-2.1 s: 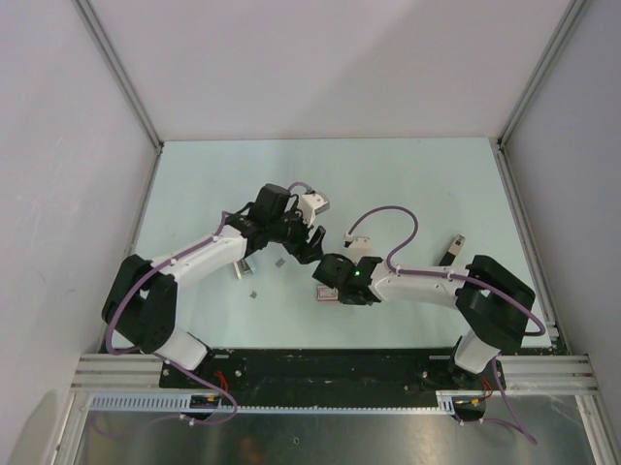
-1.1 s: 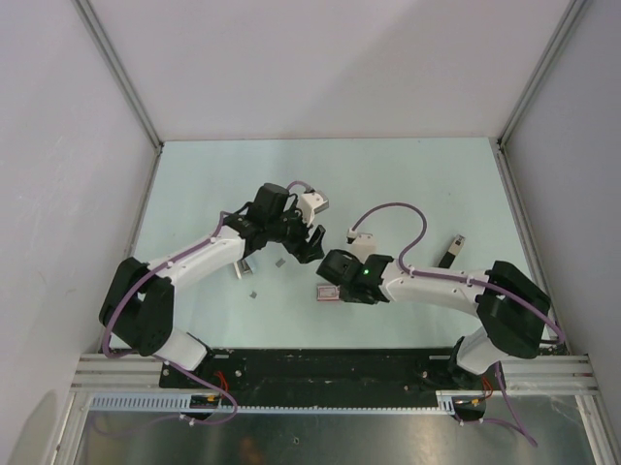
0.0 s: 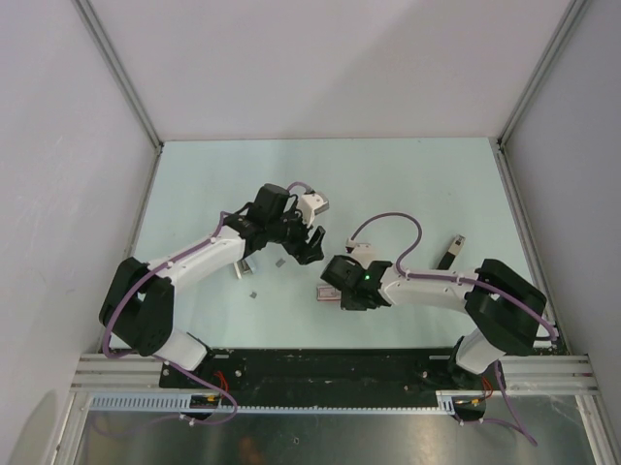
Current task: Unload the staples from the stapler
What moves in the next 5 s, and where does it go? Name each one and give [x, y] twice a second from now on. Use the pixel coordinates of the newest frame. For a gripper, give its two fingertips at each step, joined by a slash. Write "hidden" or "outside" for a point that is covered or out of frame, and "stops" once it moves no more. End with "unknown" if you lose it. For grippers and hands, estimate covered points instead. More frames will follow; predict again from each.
robot's left gripper: [309, 239]/[323, 257] [309, 239]/[323, 257] [307, 240]/[322, 258] [289, 238]/[306, 260] [277, 254]/[291, 270] [281, 256]/[292, 269] [282, 256]/[291, 267] [282, 258]/[289, 266] [280, 259]/[286, 265] [282, 261]/[283, 263] [295, 249]/[296, 251]
robot's right gripper: [351, 304]/[351, 304] [350, 298]/[350, 298] [340, 290]/[341, 290] [342, 270]/[345, 270] [345, 271]/[349, 272] [346, 271]/[349, 271] [345, 271]/[349, 271] [346, 270]/[348, 270] [346, 270]/[348, 270] [346, 270]/[348, 270] [339, 267]/[343, 267]

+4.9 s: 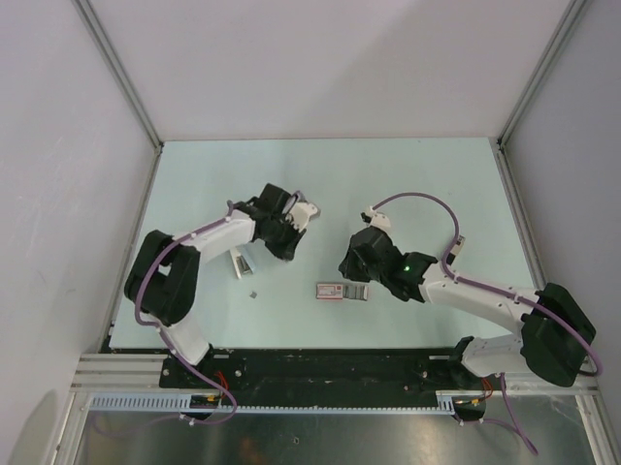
small grey staple strip: hidden [328, 185] [327, 199] [330, 201] [331, 201] [330, 201] [331, 208] [339, 254] hidden hidden hidden
robot's left gripper: [290, 255]/[292, 257] [327, 186]/[327, 186] [330, 193]/[329, 193] [331, 199]/[331, 199] [331, 201]/[331, 201] [331, 202]/[330, 202] [330, 203]/[327, 205] [312, 202]/[325, 208] [300, 228]/[320, 241] stops
robot's right gripper: [340, 268]/[344, 268] [322, 231]/[336, 229] [327, 216]/[337, 212] [326, 211]/[332, 208] [323, 208]/[327, 207] [322, 209]/[323, 208] [322, 211]/[324, 211] [335, 261]/[338, 261] [354, 300]/[357, 300] stops

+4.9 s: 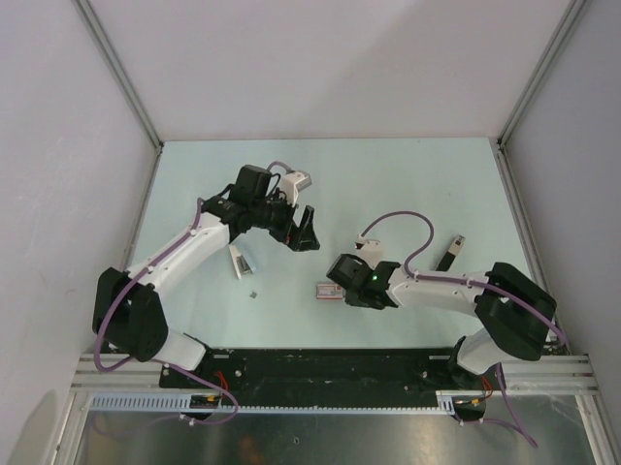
robot's left gripper: [299, 232]/[319, 246] [299, 232]/[319, 247] [299, 232]/[319, 247] [300, 232]/[319, 247] [300, 232]/[319, 247] [301, 233]/[320, 248] [301, 243]/[318, 262] [297, 261]/[309, 284] [296, 267]/[307, 291] stops
robot's right gripper: [354, 297]/[357, 298] [356, 297]/[359, 298] [356, 297]/[359, 297] [356, 297]/[359, 297] [353, 297]/[361, 298] [353, 288]/[353, 288] [373, 286]/[374, 286] [372, 295]/[373, 296] [368, 294]/[370, 296] [366, 293]/[366, 293] [364, 293]/[364, 293]

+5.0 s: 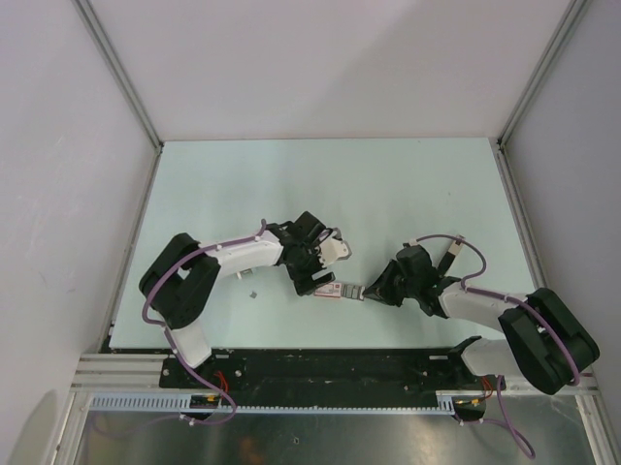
red and white staple box with sliding tray: [340, 291] [334, 290] [329, 288] stops
robot's left gripper: [301, 267]/[311, 292] [302, 266]/[311, 291] [299, 265]/[308, 291] [300, 261]/[307, 290] [307, 265]/[312, 295] [307, 277]/[309, 305] [311, 280]/[309, 305] stops
robot's right gripper: [364, 293]/[364, 294] [355, 295]/[355, 295] [350, 291]/[350, 291] [346, 291]/[347, 291] [347, 293]/[347, 293] [346, 292]/[346, 292] [345, 293]/[346, 293] [347, 292]/[348, 293] [351, 294]/[353, 295] [345, 291]/[347, 292] [343, 291]/[345, 292]

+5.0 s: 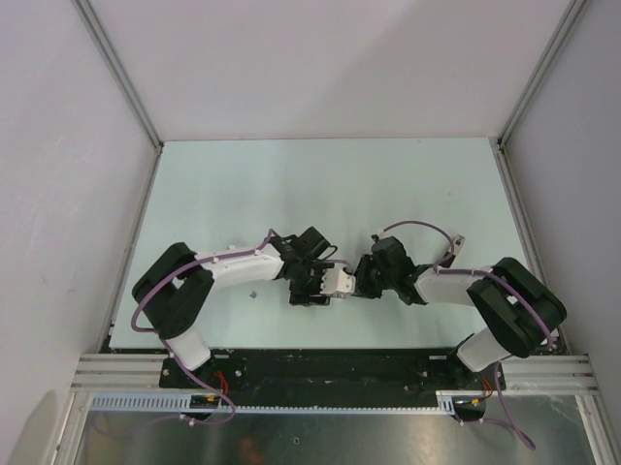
red and white staple box with sliding tray: [325, 291] hidden hidden [311, 295] stops
robot's left gripper: [312, 284]/[309, 305] [313, 285]/[309, 305] [314, 288]/[308, 306] [314, 288]/[309, 306] [308, 276]/[302, 307] [275, 277]/[274, 296] [277, 282]/[276, 297] [287, 284]/[286, 297] [293, 283]/[292, 297] stops
robot's right gripper: [343, 291]/[344, 291] [338, 288]/[339, 289] [337, 288]/[339, 288] [330, 295]/[332, 295] [329, 296]/[331, 296] [330, 296]/[331, 296] [330, 296]/[331, 296] [329, 296]/[330, 297] [324, 297]/[325, 297] [321, 297]/[324, 298] [319, 297]/[322, 298]

